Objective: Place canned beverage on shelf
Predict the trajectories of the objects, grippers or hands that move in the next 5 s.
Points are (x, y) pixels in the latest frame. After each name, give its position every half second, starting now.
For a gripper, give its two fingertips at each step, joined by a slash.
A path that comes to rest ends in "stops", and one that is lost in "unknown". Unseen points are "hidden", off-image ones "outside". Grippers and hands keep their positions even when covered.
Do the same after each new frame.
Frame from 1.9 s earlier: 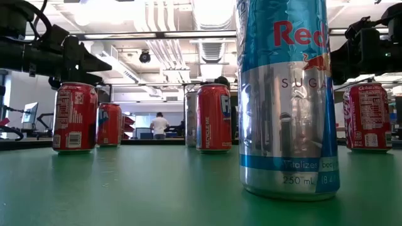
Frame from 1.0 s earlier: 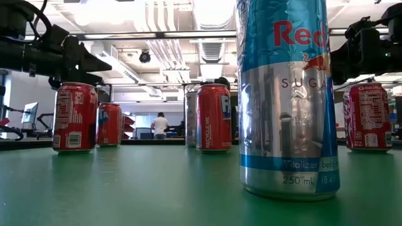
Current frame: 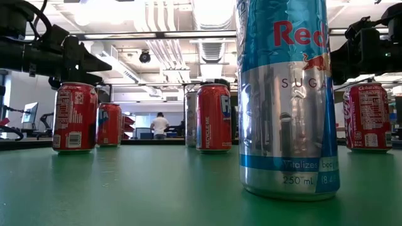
robot's right gripper: (309, 66)/(306, 71) (309, 66)/(306, 71) (308, 65)/(306, 70) (308, 66)/(306, 71) (308, 66)/(306, 71) (307, 65)/(307, 78) (307, 64)/(307, 79) (305, 56)/(307, 70) (307, 62)/(316, 72) (334, 70)/(352, 74) (344, 76)/(370, 79)

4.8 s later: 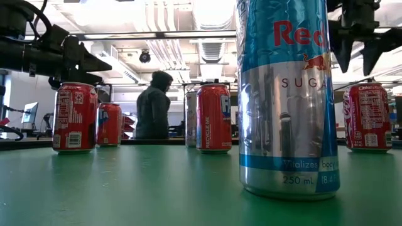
red Coca-Cola can: (367, 117) (367, 117) (367, 117) (367, 117) (365, 117) (357, 117) (350, 118) (346, 118) (344, 118) stops
robot's right gripper: (341, 72)/(360, 75) (340, 72)/(375, 79) (351, 76)/(376, 84) (347, 91)/(373, 95) (342, 93)/(366, 96) (330, 95)/(364, 93) (326, 97)/(359, 92) (317, 94)/(363, 94) (318, 88)/(337, 100) (325, 94)/(333, 104) (320, 99)/(342, 104)

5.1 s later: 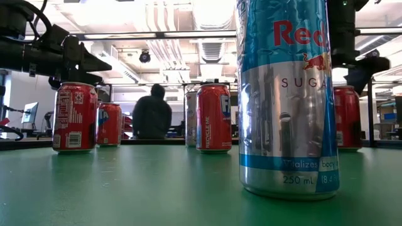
red Coca-Cola can: (340, 119) (342, 117) (338, 119) (339, 118) (340, 118) (344, 118) (341, 118) (340, 119) (334, 120) stops
robot's right gripper: (318, 100)/(345, 103) (320, 102)/(354, 98) (307, 101)/(349, 103) (310, 95)/(333, 104) (320, 109)/(345, 113) (323, 112)/(357, 109) (322, 113)/(350, 110) (309, 110)/(351, 110) (322, 105)/(338, 110) (313, 107)/(335, 109) (314, 108)/(345, 108)

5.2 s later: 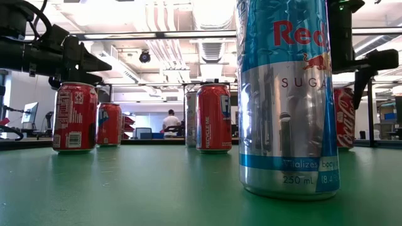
robot's right gripper: (316, 108)/(348, 107) (317, 109)/(352, 106) (310, 108)/(346, 109) (307, 107)/(348, 109) (310, 105)/(341, 109) (315, 106)/(349, 109) (318, 106)/(343, 108) (315, 106)/(342, 108) (311, 104)/(345, 107) (306, 107)/(344, 110) (305, 117)/(340, 118)

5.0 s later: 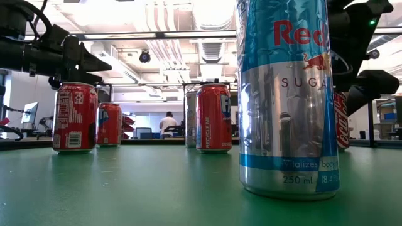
red Coca-Cola can: (330, 120) (339, 100) (325, 51) (319, 53) hidden hidden hidden hidden hidden hidden hidden
robot's right gripper: (305, 117)/(340, 118) (315, 97)/(345, 98) (307, 52)/(332, 55) (307, 55)/(330, 54) (306, 70)/(329, 67) (307, 73)/(328, 71) (307, 80)/(327, 78) (306, 79)/(326, 78) (305, 80)/(328, 78) (305, 74)/(330, 73) (306, 65)/(337, 63)

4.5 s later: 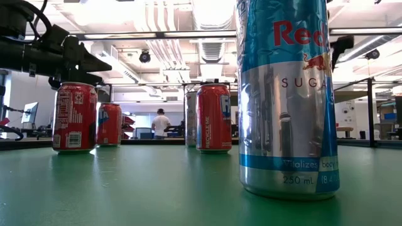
robot's right gripper: (305, 74)/(330, 73) (306, 65)/(337, 63) (325, 58)/(367, 56) outside outside outside outside outside (369, 40)/outside (288, 72)/(312, 72) (258, 92)/(279, 94)

